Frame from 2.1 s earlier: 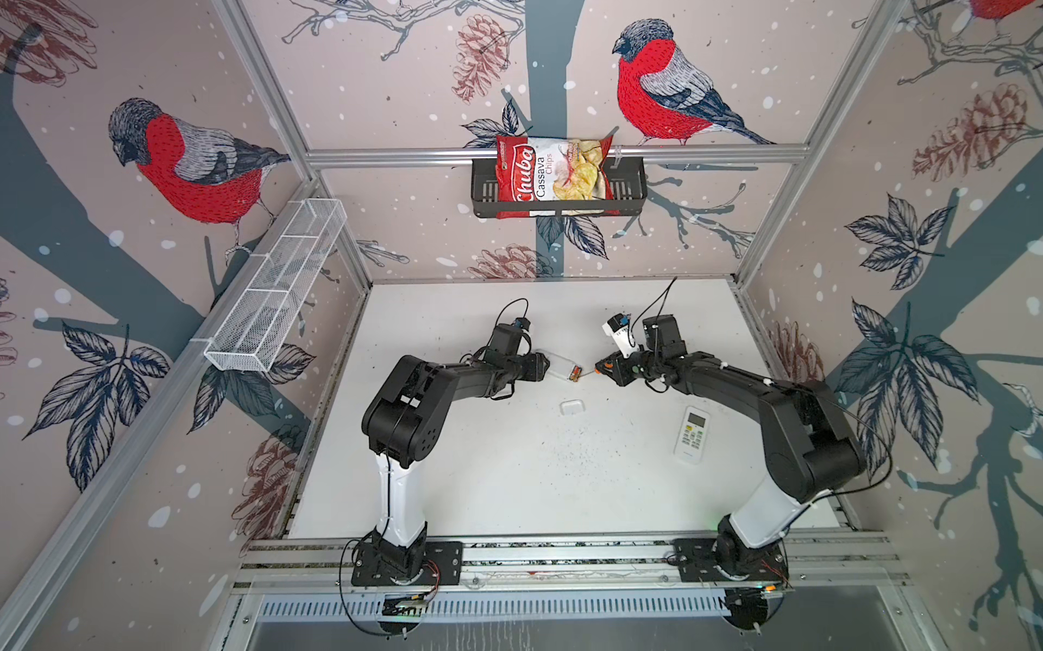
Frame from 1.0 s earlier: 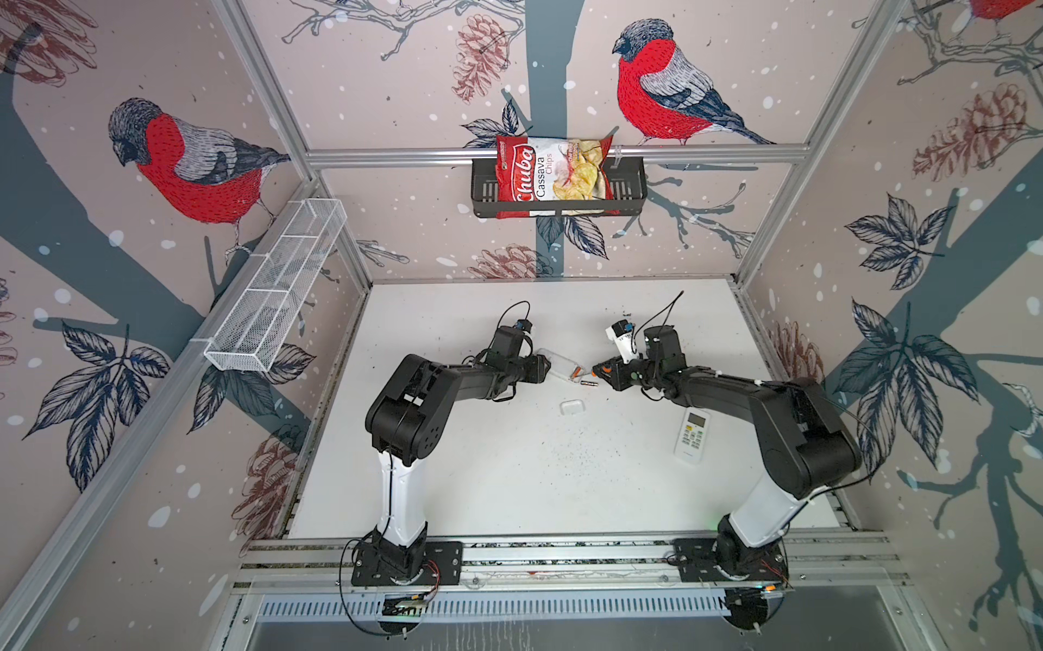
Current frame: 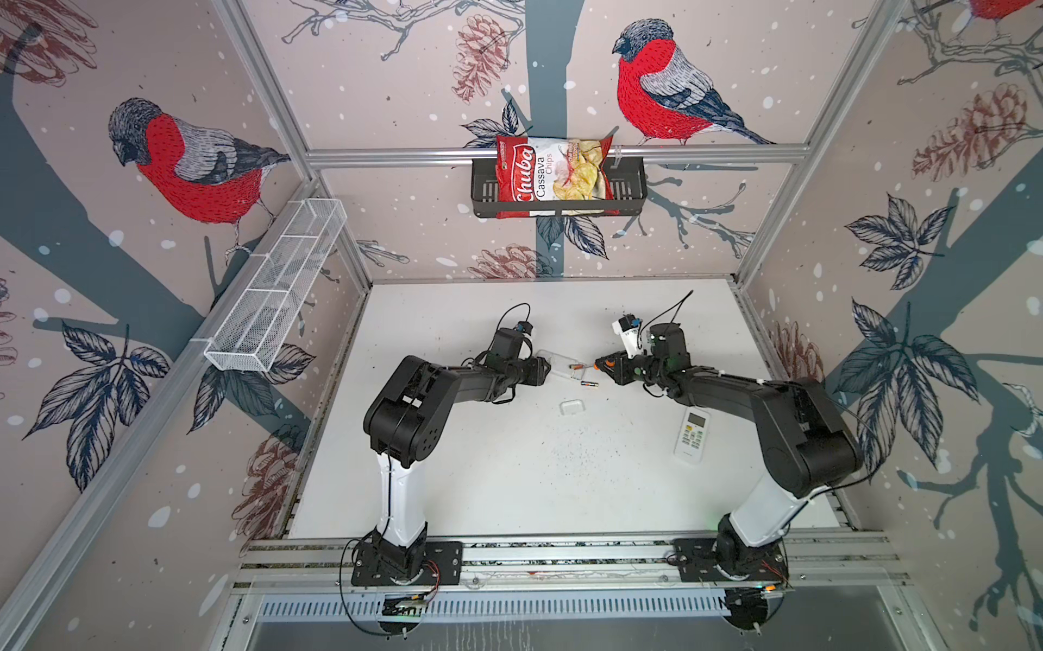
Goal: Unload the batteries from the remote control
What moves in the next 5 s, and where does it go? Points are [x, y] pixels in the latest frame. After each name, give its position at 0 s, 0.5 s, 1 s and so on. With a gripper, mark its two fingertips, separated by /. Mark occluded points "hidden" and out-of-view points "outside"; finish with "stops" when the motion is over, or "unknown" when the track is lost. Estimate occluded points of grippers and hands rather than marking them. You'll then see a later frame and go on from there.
orange and black screwdriver: [601, 365] [604, 359] [605, 348] [607, 350] [600, 361] [605, 356] [628, 334] [633, 321] [630, 325] [627, 332] [624, 339]
small orange battery: [577, 366] [578, 362] [579, 361] [579, 361] [579, 361] [585, 357] [596, 342] [606, 327] [603, 329] [597, 336] [592, 343]
robot's right gripper: [596, 362]/[601, 361] [599, 358]/[603, 357] [604, 337]/[608, 337] [604, 350]/[608, 350] [596, 359]/[601, 358] [601, 354]/[606, 353] [620, 331]/[625, 331] [630, 317]/[635, 318] [628, 323]/[632, 324] [619, 331]/[624, 332] [620, 335]/[625, 336]

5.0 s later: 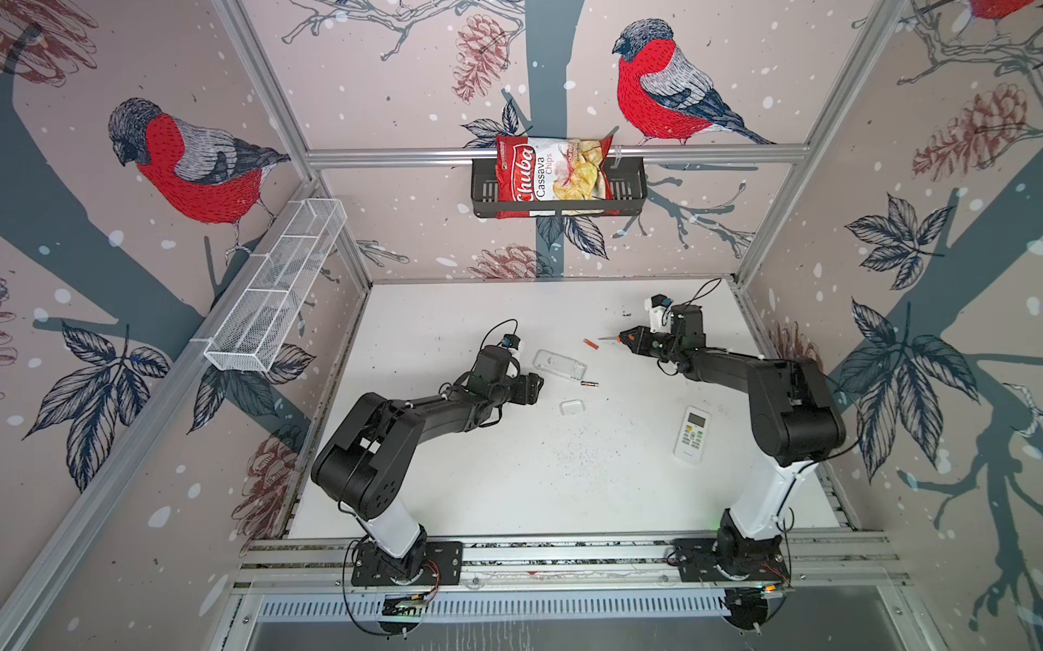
orange and black screwdriver: [624, 339] [621, 345] [619, 352] [604, 368] stops
white remote with display and buttons: [693, 433] [693, 433] [693, 433] [693, 433] [693, 433] [693, 433] [693, 433] [693, 433] [686, 431] [641, 376] [579, 352]
robot's left gripper: [517, 377]/[543, 381] [500, 388]/[534, 395] [496, 388]/[531, 394] [493, 387]/[528, 393] [495, 374]/[529, 377] [549, 367]/[585, 379] [531, 382]/[568, 391] [530, 381]/[567, 388] [526, 387]/[562, 394] [516, 382]/[547, 389] [531, 375]/[556, 388]
robot's right gripper: [620, 335]/[625, 336] [617, 343]/[621, 344] [617, 351]/[623, 354] [621, 347]/[628, 350] [633, 331]/[645, 335] [662, 370]/[691, 383] [680, 400]/[710, 417] [683, 414]/[712, 430] [680, 416]/[699, 426] [631, 362]/[647, 367] [569, 336]/[577, 334]

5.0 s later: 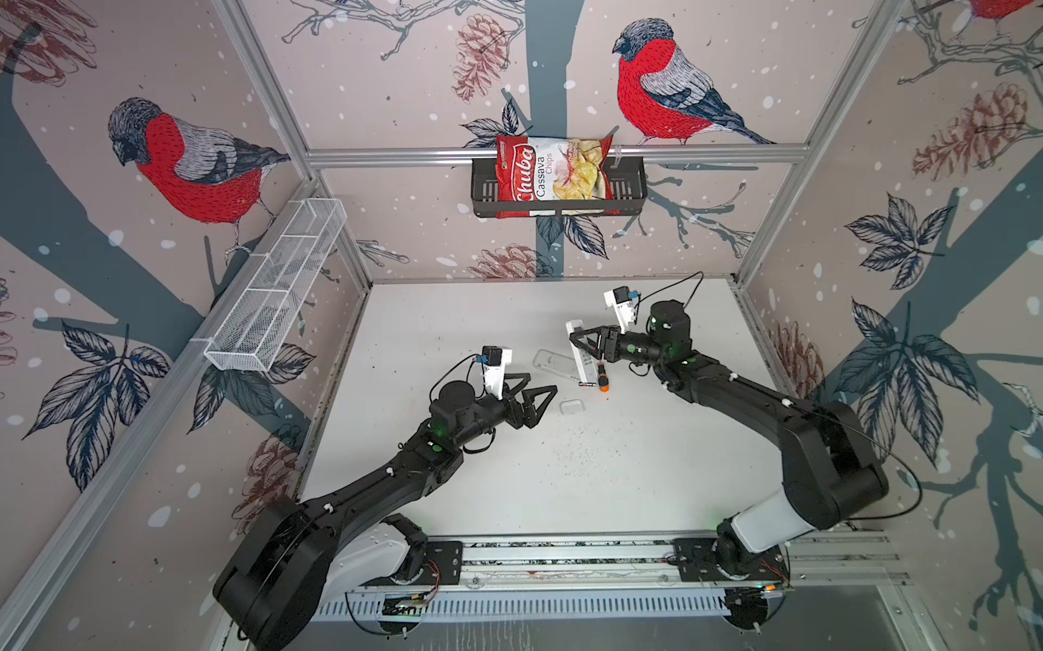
white remote with display and buttons: [580, 352] [567, 356] [559, 369] [556, 371] [553, 367] [537, 360] [513, 370] [502, 395] [499, 409] stops
robot's left gripper: [531, 376]/[555, 388] [549, 364]/[568, 382] [553, 359]/[569, 379] [556, 361]/[566, 376] [556, 363]/[564, 374] [539, 353]/[551, 360] [502, 379]/[520, 374] [494, 403]/[513, 398] [497, 403]/[516, 398] [492, 412]/[518, 406] [502, 419]/[527, 411]
robot's right gripper: [571, 337]/[579, 335] [560, 342]/[560, 336] [552, 355]/[548, 347] [549, 357]/[544, 349] [548, 357]/[543, 347] [563, 332]/[568, 325] [573, 337]/[593, 337] [566, 349]/[589, 348] stops

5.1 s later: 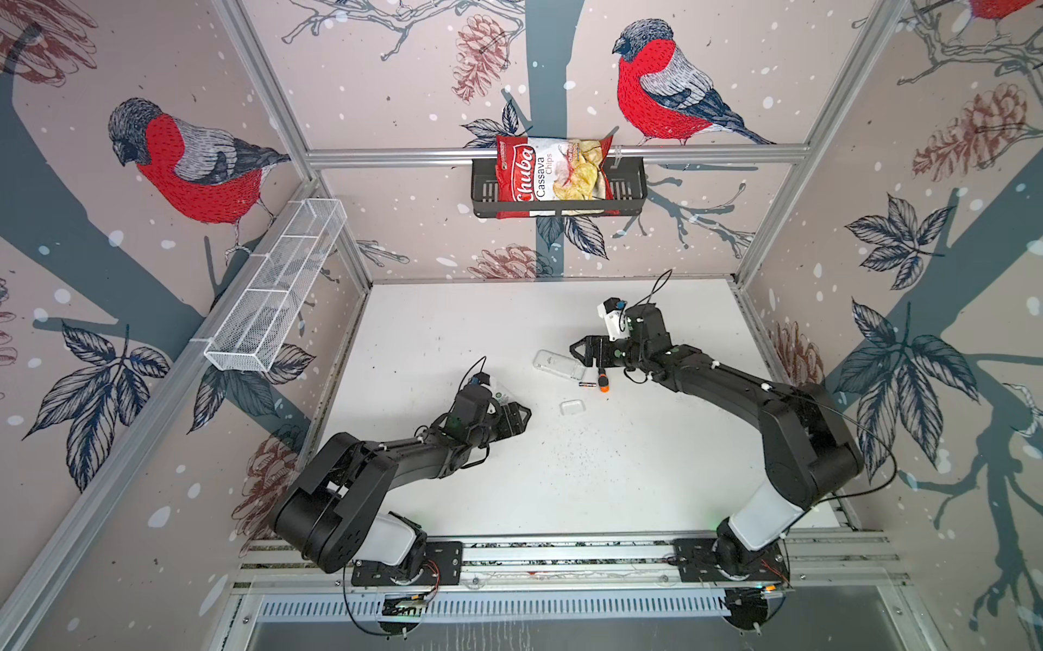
white remote with display and buttons: [500, 409] [507, 405] [507, 404] [507, 405] [509, 403] [512, 399] [511, 400] [512, 399] [520, 393] [530, 389] [539, 394]
robot's left gripper: [507, 420]/[530, 412] [521, 410]/[544, 403] [491, 388]/[521, 387] [489, 370]/[524, 378] [487, 393]/[515, 415] [494, 396]/[516, 417] [494, 400]/[511, 417] [494, 409]/[510, 425] [495, 404]/[509, 417] [503, 394]/[519, 409] [514, 405]/[529, 422]
robot's right gripper: [571, 348]/[594, 348] [576, 346]/[599, 346] [578, 347]/[600, 347] [578, 349]/[600, 348] [583, 346]/[603, 344] [583, 347]/[602, 346] [582, 347]/[602, 346] [578, 349]/[597, 348] [578, 349]/[598, 347] [568, 357]/[587, 355] [552, 367]/[569, 361]

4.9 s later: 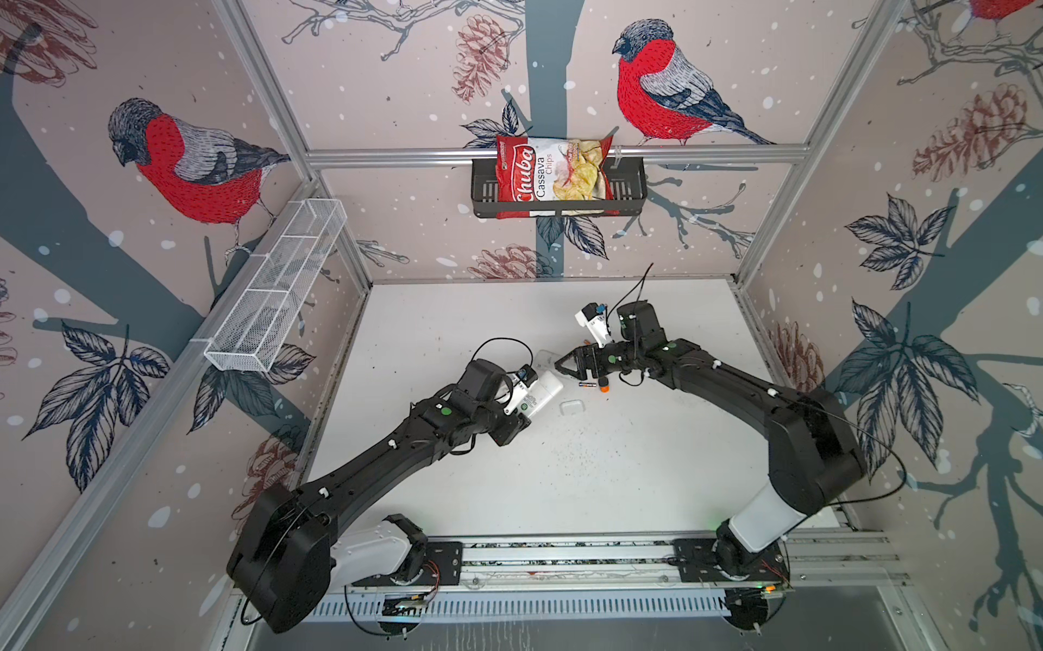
robot's right gripper: [556, 365]/[573, 359] [545, 381]/[558, 375] [543, 385]/[552, 380] [544, 384]/[550, 381] [551, 376]/[558, 373] [547, 382]/[563, 373] [544, 386]/[562, 375] [549, 380]/[563, 372] [554, 375]/[567, 368] [547, 380]/[566, 370] [543, 385]/[558, 376]

